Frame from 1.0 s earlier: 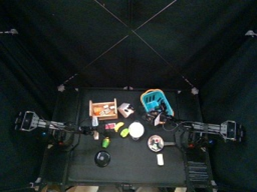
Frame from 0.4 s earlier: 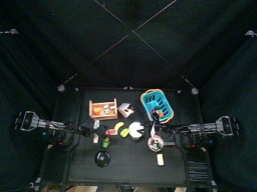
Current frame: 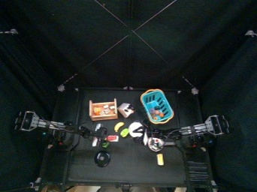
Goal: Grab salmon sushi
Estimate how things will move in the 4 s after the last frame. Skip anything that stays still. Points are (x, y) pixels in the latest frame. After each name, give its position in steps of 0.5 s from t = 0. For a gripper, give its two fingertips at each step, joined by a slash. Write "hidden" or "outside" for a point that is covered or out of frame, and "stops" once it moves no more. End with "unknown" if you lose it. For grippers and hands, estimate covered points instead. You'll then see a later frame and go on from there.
red and white small box: (112, 138) (113, 140) (115, 142) (118, 141) stops
robot's left gripper: (111, 135)/(109, 143) (112, 137)/(110, 145) (113, 139)/(111, 146) (116, 139)/(114, 146) stops
robot's right gripper: (132, 140)/(134, 133) (125, 145)/(126, 136) (123, 145)/(123, 135) (120, 145)/(121, 135) (118, 145)/(120, 135) (118, 144)/(120, 135) stops

